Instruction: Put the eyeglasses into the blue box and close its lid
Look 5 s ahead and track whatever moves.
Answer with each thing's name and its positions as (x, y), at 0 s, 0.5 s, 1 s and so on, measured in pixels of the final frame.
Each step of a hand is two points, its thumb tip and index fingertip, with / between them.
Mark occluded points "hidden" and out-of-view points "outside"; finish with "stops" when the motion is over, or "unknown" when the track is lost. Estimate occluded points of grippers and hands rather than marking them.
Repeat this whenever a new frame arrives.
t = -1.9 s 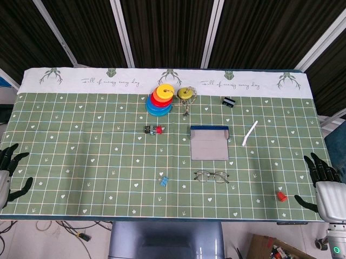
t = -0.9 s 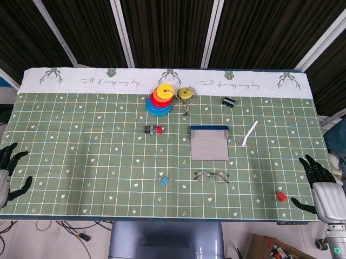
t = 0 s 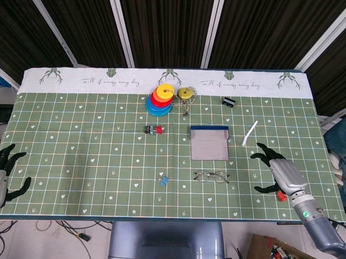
thin-framed eyeglasses: (211, 176) (211, 176) (211, 176) (211, 176) (211, 176) (211, 176) (211, 175) (211, 172) (211, 167) (211, 150) (210, 141)
left robot hand: (29, 178)/(26, 153) (29, 178)/(25, 153) (29, 178)/(25, 153) (28, 177)/(25, 153) (28, 177)/(24, 153) (28, 177)/(23, 152) (27, 176)/(23, 152) (27, 176)/(23, 152) (27, 176)/(23, 152) (26, 176)/(22, 152) (23, 175)/(18, 151)
right robot hand: (255, 188)/(251, 157) (223, 187)/(220, 165) (211, 180)/(211, 165) (211, 179)/(212, 167) (211, 177)/(212, 169) (211, 175)/(212, 170) (211, 173)/(213, 171) (211, 171)/(213, 170) (211, 166)/(213, 164) (212, 150)/(213, 148) (210, 140)/(211, 137)

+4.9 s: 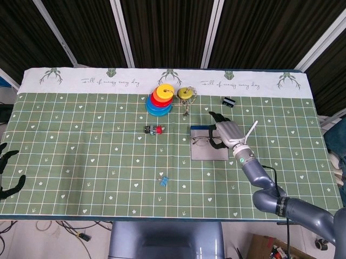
thin-framed eyeglasses: (209, 141) (211, 140) (210, 139) (210, 138) (210, 138) (210, 138) (210, 138) (210, 137) (210, 136) (211, 134) (212, 132)
right robot hand: (210, 140)/(211, 138) (211, 139)/(211, 136) (210, 138)/(211, 135) (210, 138)/(210, 135) (209, 143)/(205, 126) (211, 149)/(205, 128) (215, 153)/(207, 138) (215, 153)/(207, 139) (217, 150)/(209, 137) (218, 146)/(209, 132) (218, 145)/(211, 129)

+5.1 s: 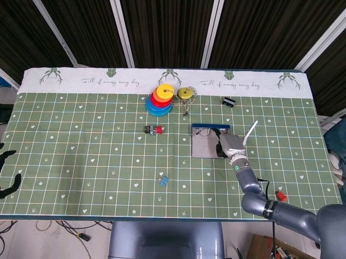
blue glasses box with grey lining: (211, 141) (211, 141) (211, 141) (211, 141) (211, 141) (211, 140) (212, 137) (211, 133) (211, 128) (211, 129) (209, 132)
right robot hand: (218, 145)/(211, 128) (212, 162)/(208, 138) (212, 162)/(208, 139) (211, 160)/(207, 139) (211, 160)/(208, 139) (212, 157)/(208, 140) (213, 153)/(209, 140) (212, 147)/(209, 136) (211, 139)/(208, 129) (209, 141)/(208, 137) (208, 143)/(207, 140)

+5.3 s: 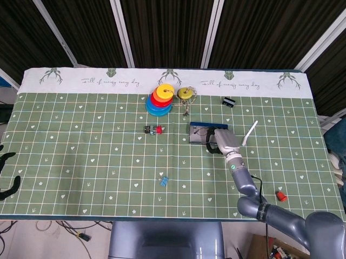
thin-framed eyeglasses: (210, 133) (207, 148) (206, 148) hidden hidden hidden hidden hidden hidden hidden hidden
blue glasses box with grey lining: (209, 134) (205, 148) (204, 148) (204, 146) (205, 144) (205, 144) (205, 144) (205, 144) (205, 146) stops
right robot hand: (208, 144)/(207, 141) (209, 155)/(208, 152) (207, 151)/(205, 147) (205, 145)/(204, 141) (206, 143)/(203, 133) (208, 144)/(201, 122) (210, 148)/(203, 122) (208, 152)/(204, 135) (207, 153)/(203, 138) (209, 154)/(204, 134) (213, 157)/(207, 128)

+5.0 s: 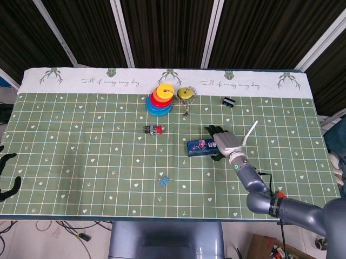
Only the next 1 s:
right robot hand: (211, 156)/(205, 128) (233, 162)/(231, 128) (263, 191)/(269, 155)

